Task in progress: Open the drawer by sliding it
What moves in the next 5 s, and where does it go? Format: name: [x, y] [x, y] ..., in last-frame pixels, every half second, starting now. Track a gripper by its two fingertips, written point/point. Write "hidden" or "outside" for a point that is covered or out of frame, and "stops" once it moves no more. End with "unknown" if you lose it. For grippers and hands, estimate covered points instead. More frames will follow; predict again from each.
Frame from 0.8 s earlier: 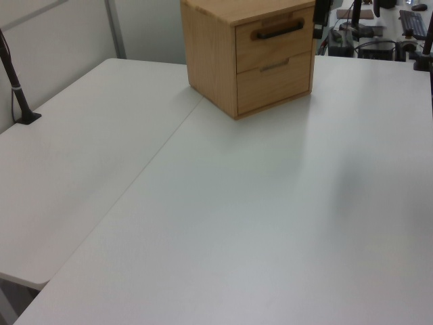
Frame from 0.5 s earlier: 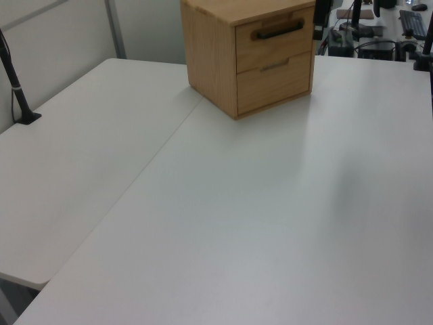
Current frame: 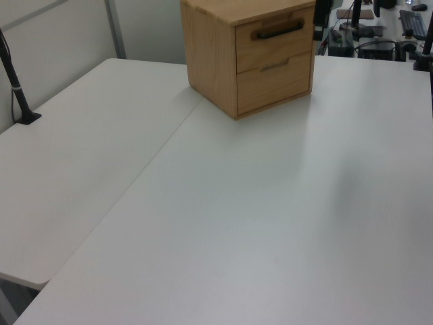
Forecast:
gripper: [322, 29]/[317, 40] [322, 29]/[317, 41] [322, 29]/[317, 41] [325, 32]/[320, 43] [329, 25]/[322, 37] [346, 16]/[321, 22] [322, 21]/[294, 11] [295, 38]/[279, 28] [294, 34]/[282, 24] [289, 37]/[281, 31] [287, 36]/[282, 32]

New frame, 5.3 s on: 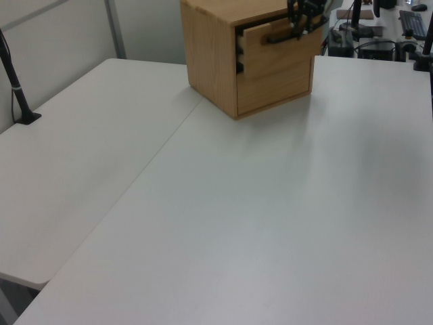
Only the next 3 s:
wooden cabinet: [248, 51] [243, 53] [226, 63] [219, 66] stops
wooden drawer with black handle: [268, 39] [289, 49] [289, 59] [288, 63] stops
gripper: [298, 40]/[292, 37] [329, 49]/[321, 48] [336, 58]/[328, 58] [349, 49]/[323, 50] [350, 32]/[320, 32] [347, 21]/[326, 28] [337, 26]/[326, 36]

